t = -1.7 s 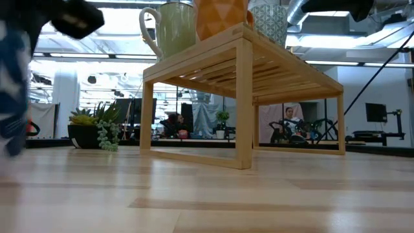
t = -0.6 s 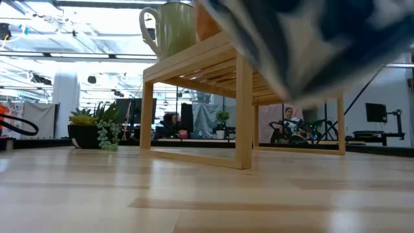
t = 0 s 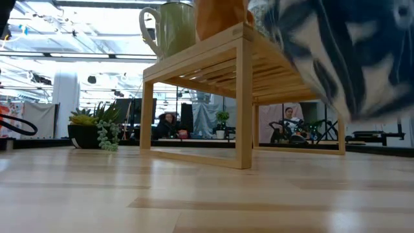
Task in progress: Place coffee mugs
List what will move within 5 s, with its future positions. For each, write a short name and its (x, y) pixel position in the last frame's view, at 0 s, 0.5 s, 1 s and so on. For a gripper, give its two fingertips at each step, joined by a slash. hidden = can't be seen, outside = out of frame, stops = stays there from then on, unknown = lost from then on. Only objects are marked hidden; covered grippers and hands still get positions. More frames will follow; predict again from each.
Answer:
blue floral mug: (348, 47) (332, 82) (334, 105) (353, 110) (349, 116) stops
orange faceted mug: (222, 14) (222, 14) (221, 14) (211, 16) (187, 23) (186, 23) (187, 23) (201, 20) (205, 19) stops
robot's left gripper: (324, 3)/(324, 3) (316, 25)/(316, 25) (315, 25)/(315, 25) (287, 24)/(285, 24) outside outside (157, 2)/(157, 2) (178, 15)/(178, 15) outside (161, 11)/(161, 11) (162, 41)/(162, 41)

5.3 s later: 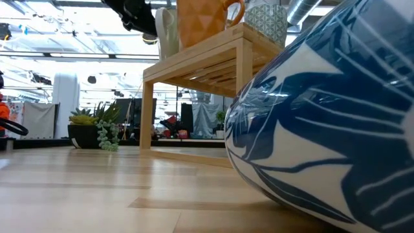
blue floral mug: (349, 116) (349, 116) (349, 116) (349, 116) (349, 116) (349, 116) (349, 116) (348, 115) (345, 112) (343, 109) (319, 110)
robot's left gripper: (165, 35)/(165, 35) (164, 32)/(164, 32) outside outside (142, 6)/(142, 6) outside stops

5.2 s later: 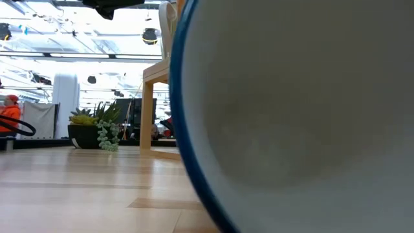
blue floral mug: (314, 110) (301, 111) (309, 111) hidden hidden hidden (315, 11) (312, 22) (309, 17) (307, 21) (306, 32)
robot's right gripper: outside outside outside outside outside outside outside (316, 4)/(316, 6) outside outside (305, 1)/(304, 8)

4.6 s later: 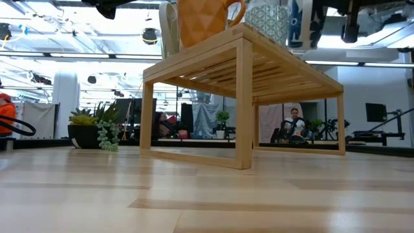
blue floral mug: (307, 23) (306, 34) (305, 35) (304, 36) (302, 39) (300, 42) (301, 46) stops
robot's right gripper: outside (304, 2)/(303, 8) (299, 14)/(300, 20) (296, 13)/(296, 19) (297, 19)/(298, 21) (289, 19)/(289, 21) (289, 13)/(290, 27) (298, 4)/(298, 23) (297, 16)/(298, 35) (303, 17)/(304, 36) outside/(320, 14)

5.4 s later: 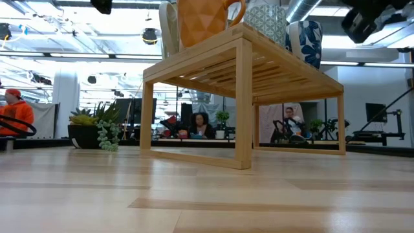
robot's left gripper: outside outside outside (89, 26)/(89, 26) (95, 50)/(95, 50) (107, 58)/(107, 58) (106, 62)/(106, 62) stops
robot's right gripper: outside (337, 1)/(337, 1) (336, 1)/(336, 1) (336, 1)/(336, 2) (337, 5)/(336, 5) (332, 11)/(332, 12) (310, 12)/(309, 13) (331, 27)/(330, 28) (347, 41)/(347, 41) (333, 63)/(332, 64) (332, 68)/(331, 69)

